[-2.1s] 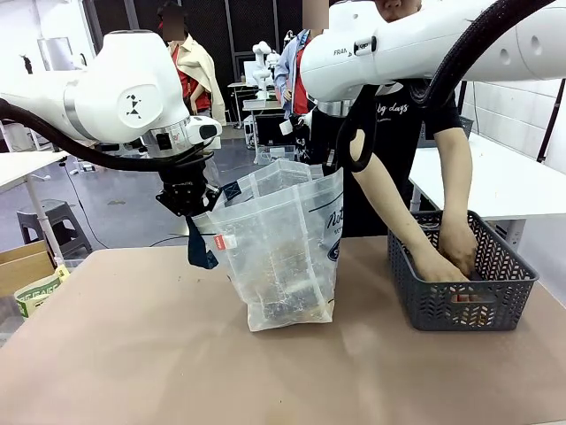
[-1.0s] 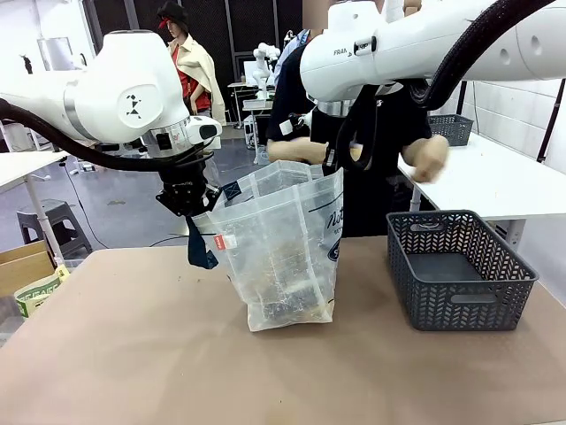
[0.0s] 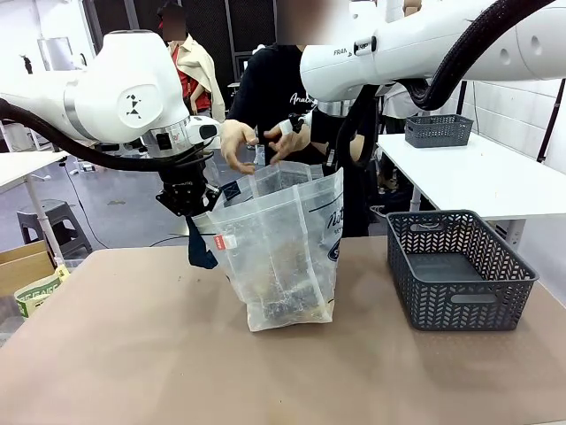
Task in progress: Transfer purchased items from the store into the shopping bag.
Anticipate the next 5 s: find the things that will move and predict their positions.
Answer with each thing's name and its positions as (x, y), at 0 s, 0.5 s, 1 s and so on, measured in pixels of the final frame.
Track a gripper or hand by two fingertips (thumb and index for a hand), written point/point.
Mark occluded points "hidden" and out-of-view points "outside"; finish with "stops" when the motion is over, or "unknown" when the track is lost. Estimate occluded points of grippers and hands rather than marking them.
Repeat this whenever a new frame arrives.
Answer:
dark gray plastic basket: (458, 270) (458, 270) (458, 270) (458, 270) (458, 269) (457, 269) (462, 240) (471, 194) (479, 157) (490, 160) (497, 164)
hand on the left: (256, 142)/(253, 170) outside outside outside outside outside outside outside (429, 142)/(439, 145) (447, 147)/(455, 149) outside
hand on the right: (265, 135)/(272, 161) (334, 185)/(339, 204) (389, 226)/(393, 239) (389, 226)/(393, 239) (401, 222)/(406, 234) (415, 218)/(424, 227) (427, 201)/(437, 210) (437, 175)/(447, 184) (450, 155)/(460, 163) (469, 158)/(481, 166) (477, 161)/(488, 169)
robot's left gripper: (203, 232)/(202, 232) (203, 232)/(202, 232) (203, 232)/(202, 232) (203, 232)/(202, 232) (203, 232)/(202, 232) (203, 232)/(202, 232) (203, 232)/(202, 232) (215, 225)/(214, 225) (232, 217)/(231, 217) stops
robot's right gripper: (332, 191)/(332, 192) (332, 191)/(332, 192) (332, 191)/(332, 192) (332, 191)/(332, 192) (332, 191)/(332, 192) (332, 191)/(332, 192) (332, 191)/(332, 192) (325, 191)/(324, 191) (320, 191)/(319, 191) stops

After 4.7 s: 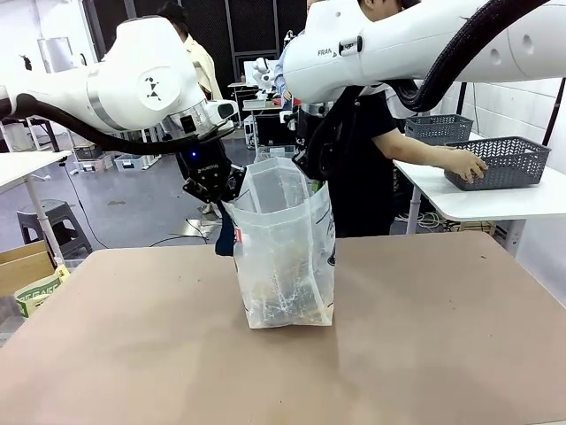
translucent white shopping bag: (285, 242) (285, 240) (285, 246) (285, 252) (285, 257) stops
dark gray plastic basket: (439, 130) (439, 130) (439, 130) (439, 130) (439, 130) (439, 130) (439, 130) (445, 134) (456, 141) (461, 145) (462, 145)
hand on the left: (454, 149)/(462, 151) outside outside outside outside outside (424, 121)/(428, 131) (431, 126)/(433, 135) (442, 133)/(441, 142) outside outside
hand on the right: (476, 160)/(487, 168) (478, 162)/(489, 169) (429, 192)/(438, 201) (380, 223)/(387, 232) (344, 247)/(349, 257) (353, 246)/(358, 257) stops
robot's left gripper: (233, 216)/(232, 216) (237, 214)/(236, 214) (247, 215)/(246, 215) (261, 214)/(260, 215) (263, 214)/(262, 214) (268, 214)/(267, 214) (270, 214)/(269, 214) (277, 212)/(267, 215) (293, 193)/(268, 205) (297, 190)/(263, 207) (300, 190)/(268, 206)
robot's right gripper: (317, 192)/(317, 192) (318, 189)/(318, 189) (309, 190)/(308, 190) (292, 193)/(291, 193) (291, 194)/(290, 194) (287, 195)/(286, 195) (282, 195)/(282, 195) stops

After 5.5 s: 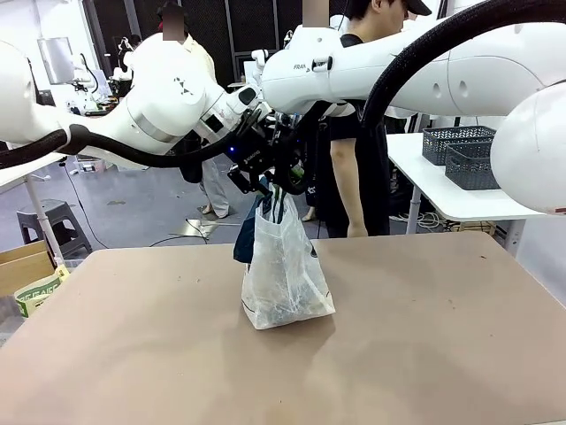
hand on the right: (350, 246)/(356, 257) (347, 246)/(352, 256) (349, 246)/(354, 256) (343, 238)/(347, 250) (329, 224)/(330, 238) (325, 217)/(327, 228) stops
robot's left gripper: (305, 180)/(274, 198) (301, 197)/(268, 212) (294, 203)/(270, 211) (285, 206)/(276, 209) (275, 206)/(274, 207) stops
robot's right gripper: (277, 198)/(276, 198) (276, 199)/(275, 199) (277, 198)/(276, 198) (277, 197)/(277, 197) (275, 196)/(275, 196) (276, 195)/(275, 194) (285, 180)/(268, 177) (309, 164)/(283, 156) (347, 157)/(334, 155) (367, 151)/(366, 160) (367, 150)/(366, 161)

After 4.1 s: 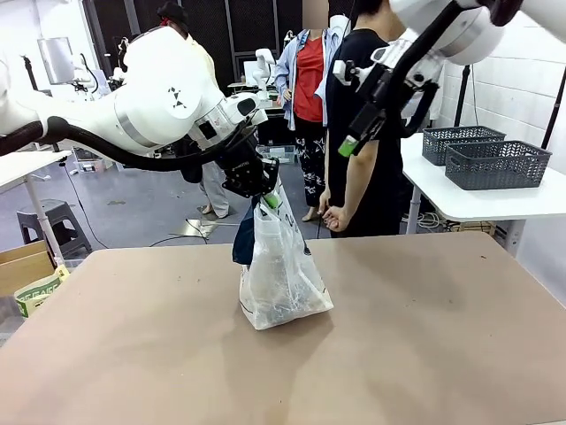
translucent white shopping bag: (279, 262) (279, 262) (279, 262) (279, 262) (279, 262) (266, 255) (237, 232) (189, 206) (131, 204) (93, 207) (86, 219)
robot's left gripper: (275, 206)/(274, 207) (275, 206)/(274, 207) (275, 206)/(274, 207) (275, 206)/(274, 207) (275, 207)/(274, 207) (270, 207)/(268, 207) (234, 182)/(233, 182) (173, 142)/(172, 142) (105, 142)/(104, 141) (96, 151)/(95, 151) (96, 163)/(95, 163)
robot's right gripper: (354, 154)/(344, 154) (365, 149)/(364, 159) (367, 148)/(367, 159) (371, 142)/(376, 155) stops

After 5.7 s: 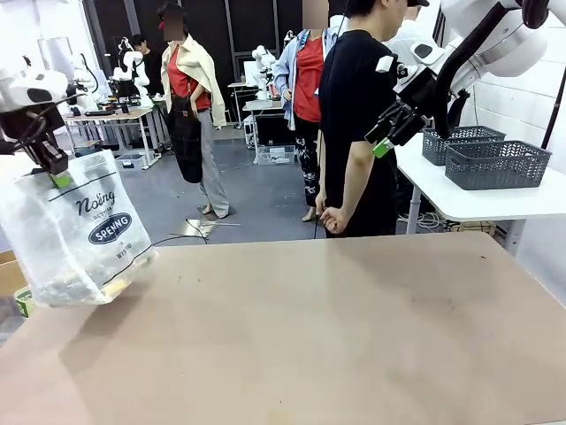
translucent white shopping bag: (76, 231) (77, 242) (75, 250) stops
robot's left gripper: (63, 185)/(62, 184) (67, 202)/(66, 201) (61, 211)/(60, 210) (63, 212)/(60, 210) (70, 212)/(56, 202) (80, 206)/(57, 189) (80, 209)/(58, 192) (81, 212)/(59, 195) (81, 212)/(59, 195) (82, 212)/(60, 194) (110, 197)/(106, 181)

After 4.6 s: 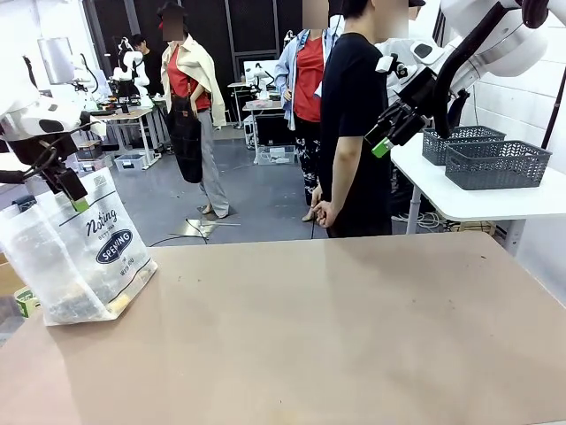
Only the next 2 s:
robot's left gripper: (83, 210)/(62, 193) (117, 196)/(118, 181) (139, 204)/(154, 184) (153, 196)/(168, 178) (153, 198)/(168, 179)

